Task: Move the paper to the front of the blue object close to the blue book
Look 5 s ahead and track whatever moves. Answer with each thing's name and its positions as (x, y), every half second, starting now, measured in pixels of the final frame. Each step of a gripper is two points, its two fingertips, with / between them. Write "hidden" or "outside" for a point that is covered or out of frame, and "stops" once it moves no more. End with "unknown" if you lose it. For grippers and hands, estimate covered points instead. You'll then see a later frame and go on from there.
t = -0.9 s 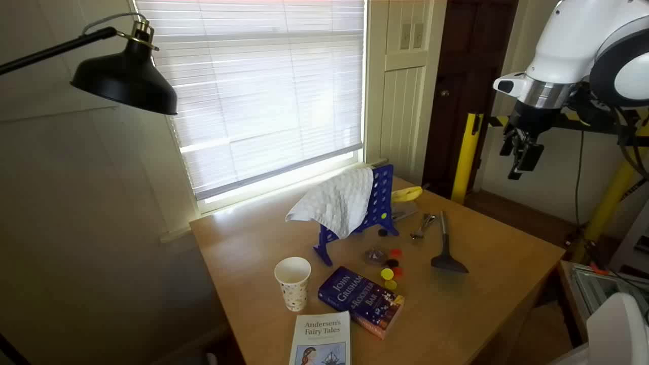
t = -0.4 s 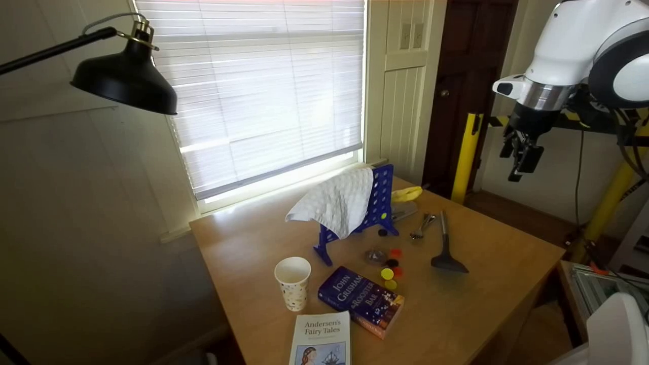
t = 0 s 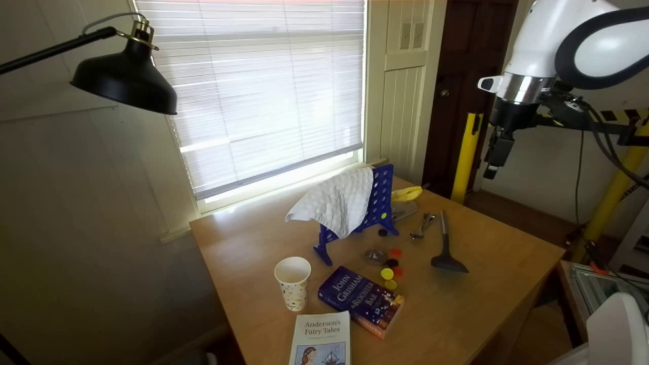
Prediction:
gripper: (489, 161)/(488, 177) (446, 148)/(432, 151) (399, 146)/(379, 138) (381, 167)/(362, 156) (380, 169)/(361, 158) (380, 186)/(361, 175) (371, 198)/(353, 187) (367, 208)/(348, 197) (355, 213)/(345, 207) (346, 207)/(346, 207) (354, 178)/(354, 178)

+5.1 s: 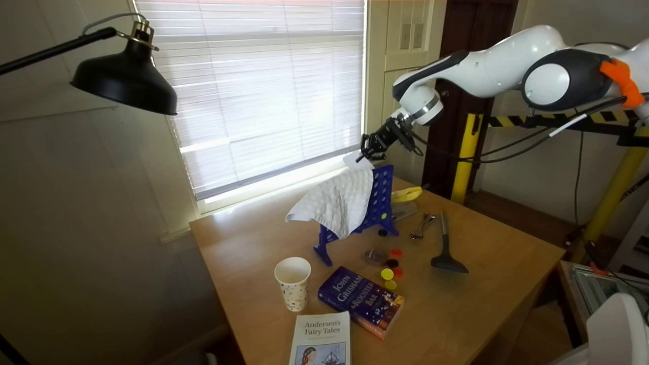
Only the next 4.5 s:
white paper strip: (366, 170) (408, 137) (431, 140) (445, 162) (458, 184) (417, 219) (381, 250) (382, 252) stops
gripper: (358, 165)/(358, 164) (387, 112)/(387, 112) (432, 90)/(432, 90) (470, 106)/(470, 106) (460, 157)/(461, 156) (432, 232)/(432, 231) (359, 246)/(359, 246) (335, 234)/(335, 234) (359, 235)/(358, 235) (380, 227)/(377, 226)

